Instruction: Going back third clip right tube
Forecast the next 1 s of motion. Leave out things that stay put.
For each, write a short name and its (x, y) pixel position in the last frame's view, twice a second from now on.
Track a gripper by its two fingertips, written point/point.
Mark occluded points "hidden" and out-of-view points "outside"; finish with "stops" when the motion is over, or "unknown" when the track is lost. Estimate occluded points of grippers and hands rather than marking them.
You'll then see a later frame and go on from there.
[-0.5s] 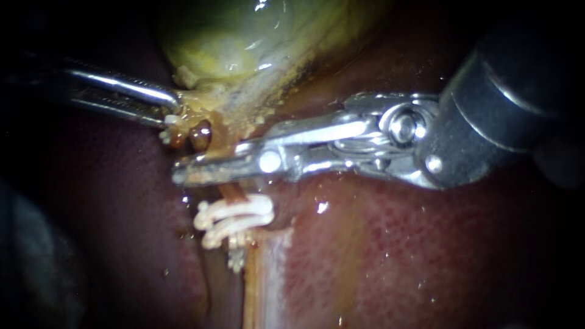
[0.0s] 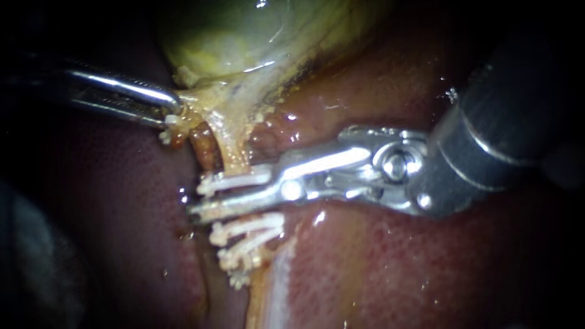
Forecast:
white surgical clip: (234, 181) (238, 169) (238, 169)
right gripper: (200, 186)/(191, 214) (281, 168)/(271, 224) (344, 183)/(346, 245)

